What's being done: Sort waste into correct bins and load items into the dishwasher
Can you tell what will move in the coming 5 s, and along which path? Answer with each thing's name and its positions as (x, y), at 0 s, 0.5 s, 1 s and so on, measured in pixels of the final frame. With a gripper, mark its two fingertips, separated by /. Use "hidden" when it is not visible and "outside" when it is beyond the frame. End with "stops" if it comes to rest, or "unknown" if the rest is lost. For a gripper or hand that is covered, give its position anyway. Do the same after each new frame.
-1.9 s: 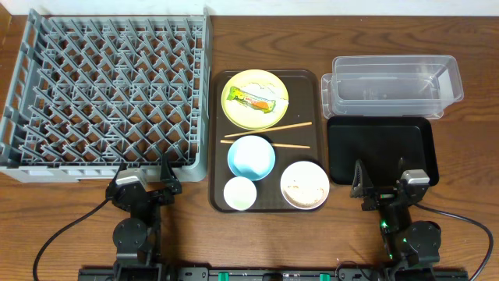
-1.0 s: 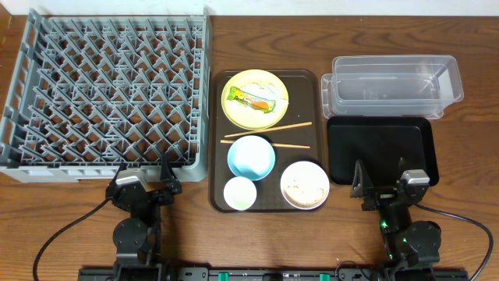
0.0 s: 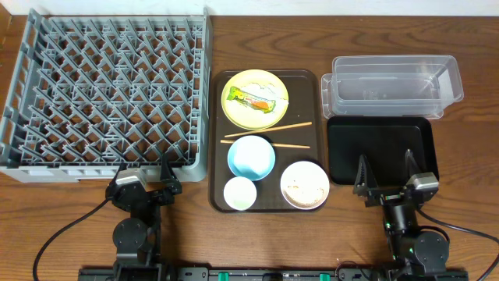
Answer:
green and orange snack wrapper: (251, 100) (251, 100) (251, 100) (251, 100) (251, 100) (252, 99) (253, 99) (271, 90) (339, 50) (385, 73) (384, 97)
crumpled white napkin: (264, 95) (264, 95) (264, 95) (264, 95) (264, 96) (264, 98) (264, 100) (276, 92) (336, 64) (379, 82) (375, 90)
robot's right gripper: (363, 155)/(404, 151) (367, 129)/(413, 117) (338, 65)/(376, 51) (275, 57)/(307, 43) (246, 74)/(271, 62) (238, 107)/(261, 94) (248, 102)/(259, 97) (259, 102)/(259, 102) (361, 57)/(361, 57) (390, 71)/(390, 71) (380, 59)/(394, 93)

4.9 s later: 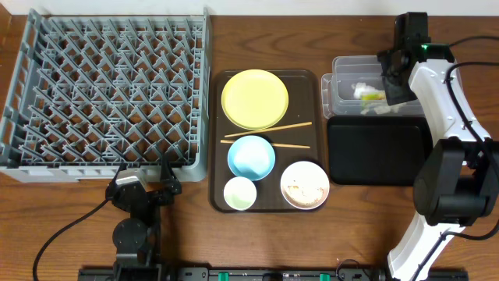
pale pink bowl: (305, 185) (305, 185) (305, 185) (305, 185) (305, 185) (305, 184) (306, 174) (323, 152) (343, 140) (360, 139) (370, 131)
leftover rice: (305, 188) (305, 188) (305, 188) (305, 188) (305, 188) (305, 187) (306, 177) (323, 155) (345, 143) (366, 146) (375, 153)
robot's right gripper: (383, 64)/(392, 97) (334, 42)/(372, 52) (272, 156)/(295, 150) (278, 194)/(293, 186) (280, 201)/(288, 196) (284, 200)/(284, 200) (282, 193)/(282, 193) (291, 164)/(291, 164) (327, 140)/(327, 140) (348, 141)/(348, 141) (371, 125)/(371, 125)

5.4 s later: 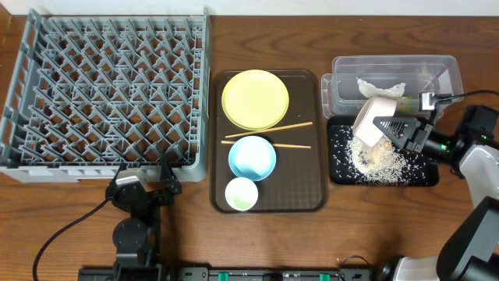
pale pink bowl: (373, 120) (357, 124) (340, 129) (323, 133) (302, 170) (304, 170) (302, 176) stops
white cup: (242, 194) (242, 194) (242, 194) (242, 194) (242, 194) (242, 194) (242, 194) (242, 194) (243, 193) (246, 191) (276, 128)
robot's right gripper: (374, 120)/(374, 120) (376, 115)/(376, 115) (370, 116)/(370, 116) (312, 131)/(312, 131) (283, 176)/(283, 176) (280, 182)/(280, 182) (274, 188)/(284, 184) (252, 174)/(264, 169) (246, 195)/(257, 189) (255, 189)/(255, 189) (288, 127)/(288, 127)

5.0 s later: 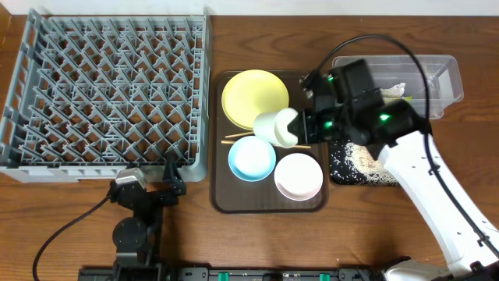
white cup: (276, 128) (273, 121) (271, 114) (268, 107) (258, 122) (240, 137) (232, 149) (233, 147) (234, 145) (208, 124) (162, 118)
robot's left gripper: (131, 159)/(168, 153) (157, 118)/(190, 116) (218, 133)/(224, 113) (231, 151)/(233, 128) (233, 153)/(236, 135) (233, 153)/(236, 135) (233, 153)/(236, 136) (234, 153)/(236, 140) (233, 148)/(235, 137) (205, 127)/(209, 115) (147, 122)/(164, 104)
robot's right gripper: (288, 127)/(288, 127) (284, 121)/(284, 121) (280, 111)/(280, 111) (278, 106)/(278, 106) (263, 121)/(263, 121) (243, 135)/(243, 135) (234, 145)/(234, 145) (234, 147)/(234, 147) (238, 154)/(231, 146) (277, 108)/(276, 106) (277, 106)/(279, 105)

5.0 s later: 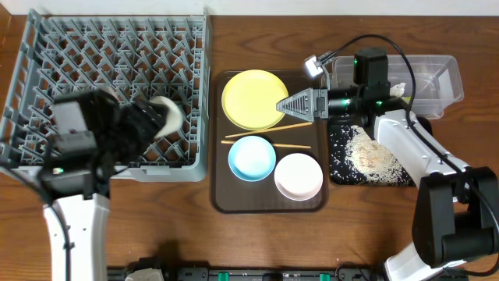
white cup: (162, 118) (169, 136) (171, 144) (171, 144) (176, 144) (177, 144) (182, 149) (183, 149) (183, 149) (183, 149) hidden
robot's left gripper: (147, 122)/(164, 104) (153, 136)/(178, 124) (153, 143)/(178, 133) (158, 145)/(183, 137) (163, 144)/(189, 136) (161, 143)/(192, 134) (160, 144)/(194, 134) (162, 155)/(195, 145) (161, 156)/(195, 146) (162, 152)/(195, 143) (160, 160)/(193, 152)
robot's right gripper: (277, 106)/(279, 105) (261, 134)/(284, 139) (304, 101)/(344, 96) (312, 103)/(353, 99) (312, 105)/(354, 101) (313, 109)/(354, 105) stops

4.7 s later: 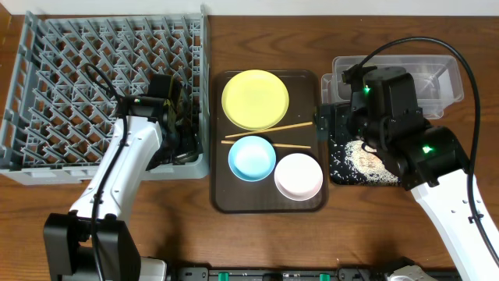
robot's left gripper: (161, 157)/(194, 149) (160, 162)/(193, 155) (159, 164)/(193, 158) (157, 171)/(191, 164) (171, 142)/(205, 136) (218, 140)/(250, 140) (222, 147)/(251, 149) (228, 150)/(246, 152) (230, 149)/(245, 150) (234, 155)/(240, 155) (235, 157)/(236, 157)
robot's right gripper: (313, 111)/(355, 106) (314, 111)/(356, 106) (314, 111)/(356, 106) (314, 111)/(356, 106) (316, 108)/(358, 103) (358, 96)/(399, 106) (371, 100)/(413, 113) stops

